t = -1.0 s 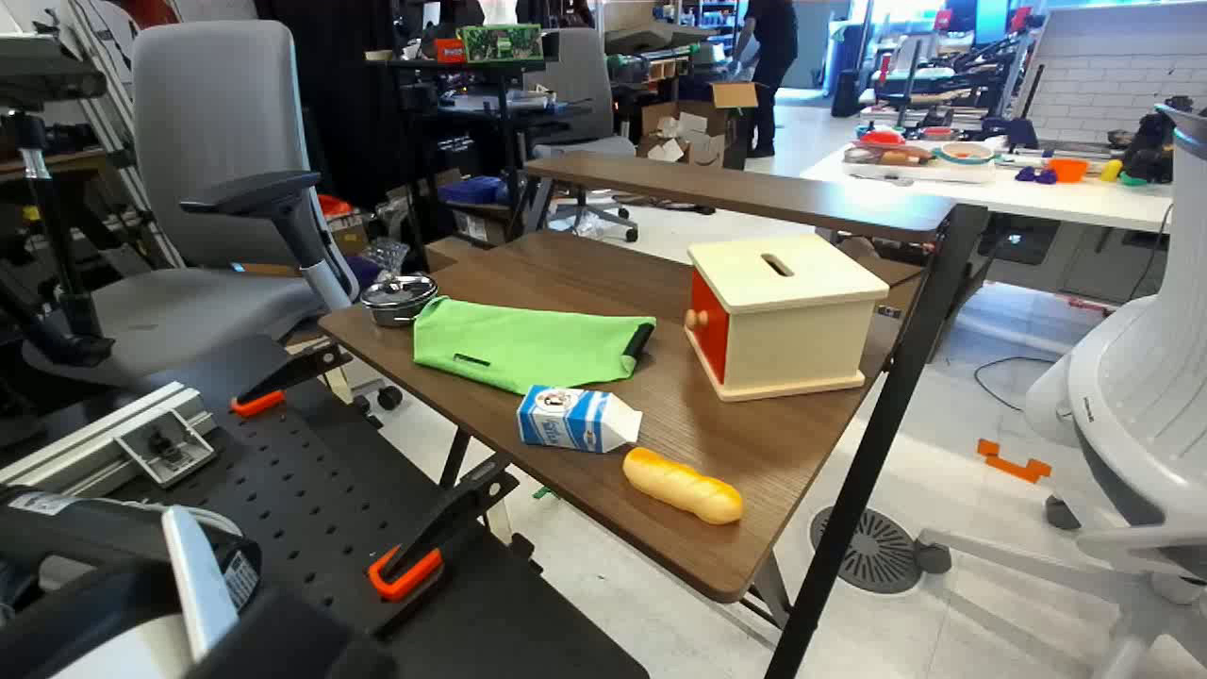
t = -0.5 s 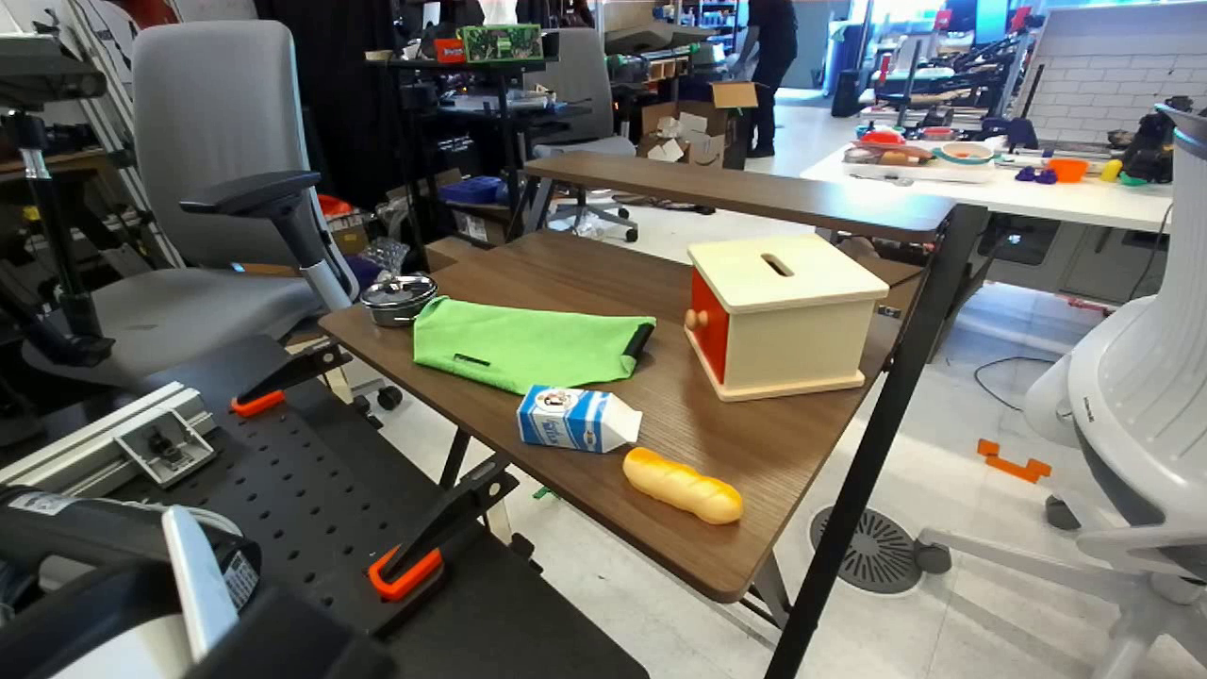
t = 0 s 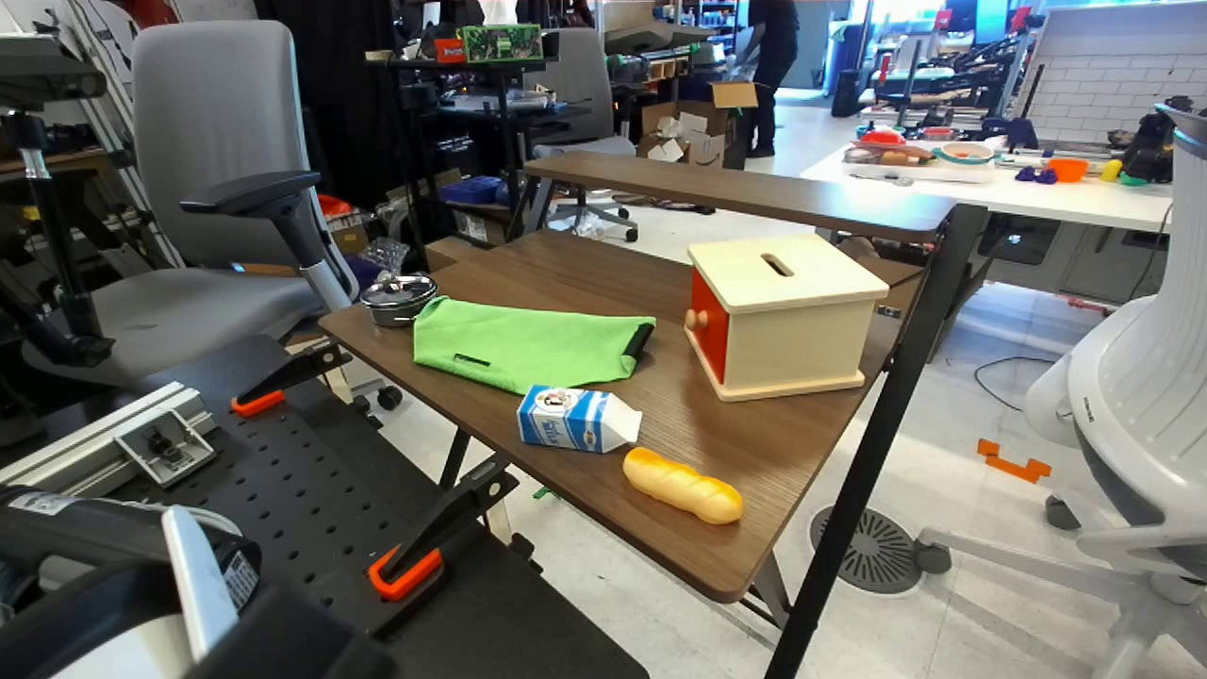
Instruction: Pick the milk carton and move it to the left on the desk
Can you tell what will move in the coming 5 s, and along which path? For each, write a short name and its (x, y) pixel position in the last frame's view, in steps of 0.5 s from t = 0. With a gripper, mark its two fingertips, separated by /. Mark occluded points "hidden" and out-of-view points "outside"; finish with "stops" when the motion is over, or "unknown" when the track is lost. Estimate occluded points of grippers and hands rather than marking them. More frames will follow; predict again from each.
blue and white milk carton: (577, 419) (577, 419) (577, 419) (577, 419) (577, 419) (577, 419) (578, 420) (580, 421) (583, 421) (586, 421) (595, 362)
gripper: outside outside (365, 35)/(338, 53) (454, 183)/(438, 178) (535, 305)/(527, 285) (567, 399)/(574, 363) (549, 434)/(576, 392) (550, 439)/(586, 398) (558, 450)/(591, 412) (577, 444)/(592, 424) (585, 396)/(598, 378)

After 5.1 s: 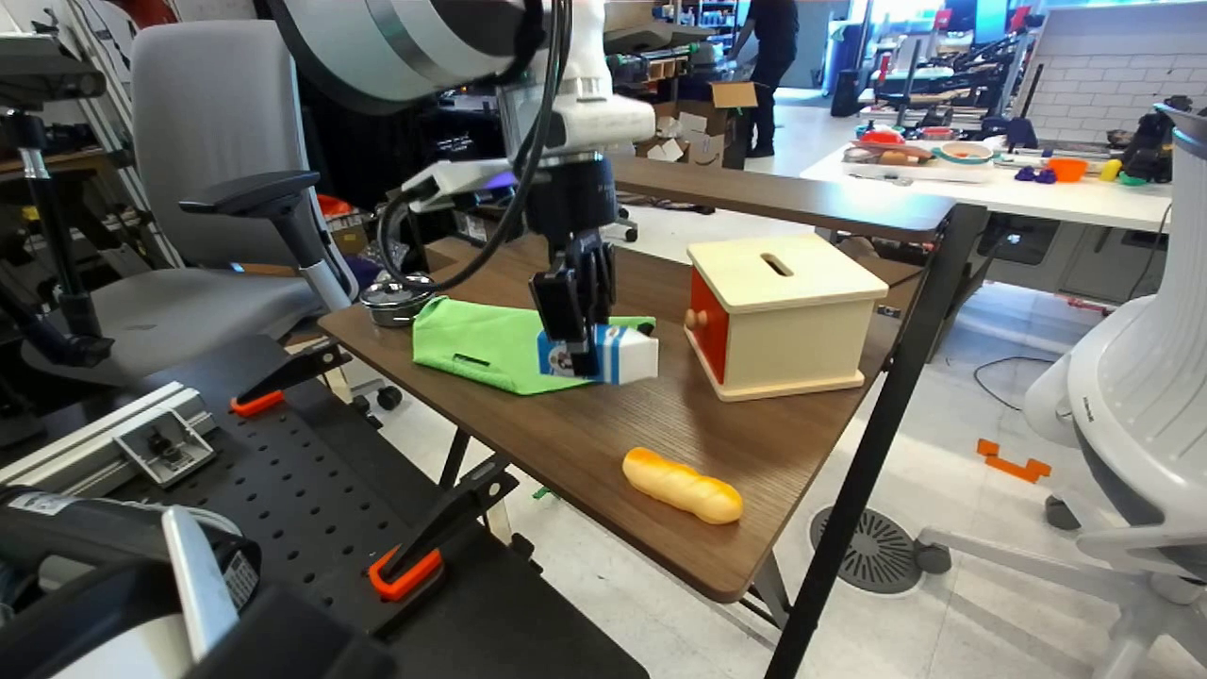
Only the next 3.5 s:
blue and white milk carton: (596, 353) (565, 196) (470, 162) (470, 195) (470, 227) (475, 256) (497, 273) (505, 281)
gripper: (589, 375)/(601, 358) (563, 213)/(571, 199) (468, 180)/(471, 167) (434, 219)/(433, 206) (433, 255)/(432, 241) (477, 270)/(477, 256) (499, 288)/(499, 274) (509, 295)/(509, 274)

